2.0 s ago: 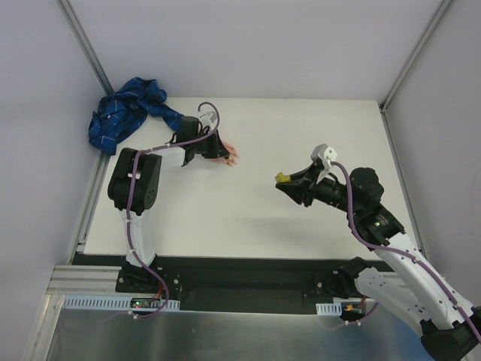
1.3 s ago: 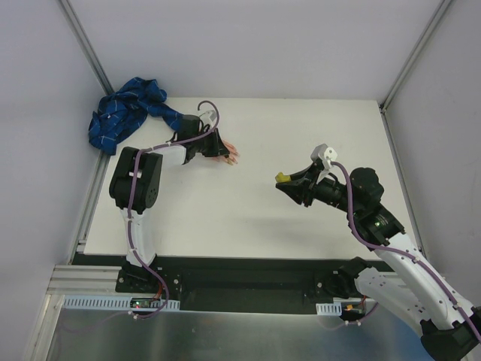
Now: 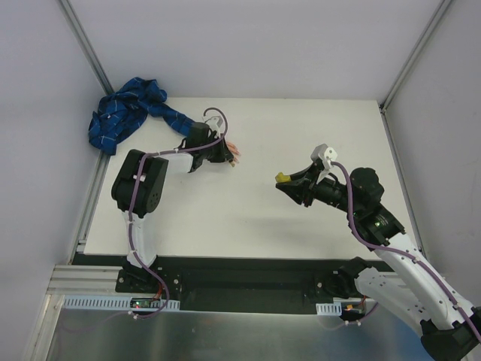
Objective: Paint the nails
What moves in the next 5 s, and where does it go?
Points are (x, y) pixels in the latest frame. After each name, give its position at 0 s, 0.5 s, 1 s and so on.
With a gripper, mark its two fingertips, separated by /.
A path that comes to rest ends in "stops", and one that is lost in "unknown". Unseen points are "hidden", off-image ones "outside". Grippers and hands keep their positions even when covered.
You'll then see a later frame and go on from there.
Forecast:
black cap with polish brush: (231, 160) (230, 152) (229, 150) (228, 152) stops
robot's left gripper: (230, 156)/(232, 156) (230, 150)/(232, 150) (229, 146)/(231, 146) (228, 150)/(230, 149) stops

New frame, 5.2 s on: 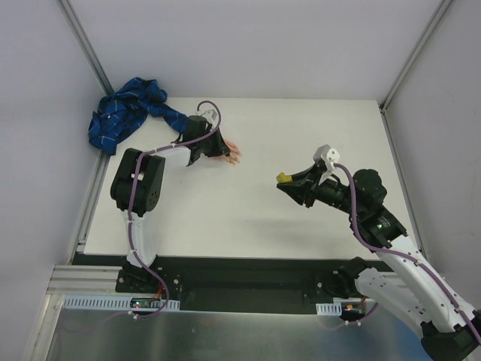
black cap with polish brush: (228, 154) (228, 155) (229, 156) (230, 156) (231, 156) (232, 155) (232, 152) (228, 147) (235, 167) (258, 170) (264, 167)
robot's left gripper: (228, 151)/(229, 150) (228, 152)/(230, 152) (230, 153)/(232, 152) (231, 153)/(232, 153) (232, 153)/(233, 153) (233, 154)/(235, 154) (233, 143)/(235, 143) (230, 134)/(232, 134) (242, 167)/(242, 168) (260, 160)/(261, 161) (270, 160)/(271, 161)
robot's right gripper: (278, 183)/(280, 179) (278, 183)/(280, 179) (278, 183)/(280, 179) (278, 183)/(280, 179) (278, 183)/(280, 179) (278, 183)/(280, 179) (278, 183)/(280, 179) (281, 185)/(284, 181) (284, 187)/(287, 182) (278, 194)/(279, 189) (273, 192)/(274, 187)

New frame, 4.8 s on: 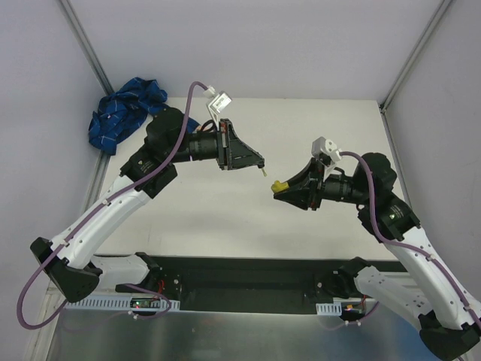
yellow nail polish bottle: (280, 187) (278, 184) (279, 183) (280, 183) (280, 183) (280, 182) (280, 181) (280, 180) (277, 177) (272, 181) (271, 187)
black cap with polish brush: (262, 166) (269, 168) (270, 167) (270, 169) (273, 170) (275, 171) (276, 172) (277, 173) (275, 171) (271, 176) (269, 182)
robot's left gripper: (264, 159)/(265, 159) (272, 160)/(273, 161) (272, 159)/(273, 160) (272, 159)/(273, 161) (275, 162)/(276, 163) (277, 163)/(278, 164) (279, 166)/(280, 167) (280, 167)/(281, 169) (280, 167)/(281, 169) (276, 168)/(277, 170) (270, 185)/(268, 189)
robot's right gripper: (274, 194)/(275, 189) (273, 190)/(274, 186) (273, 190)/(275, 185) (274, 190)/(275, 185) (274, 190)/(275, 185) (274, 190)/(275, 185) (274, 188)/(276, 183) (274, 187)/(275, 182) (272, 184)/(274, 180) (265, 182)/(266, 177) (258, 197)/(255, 192)

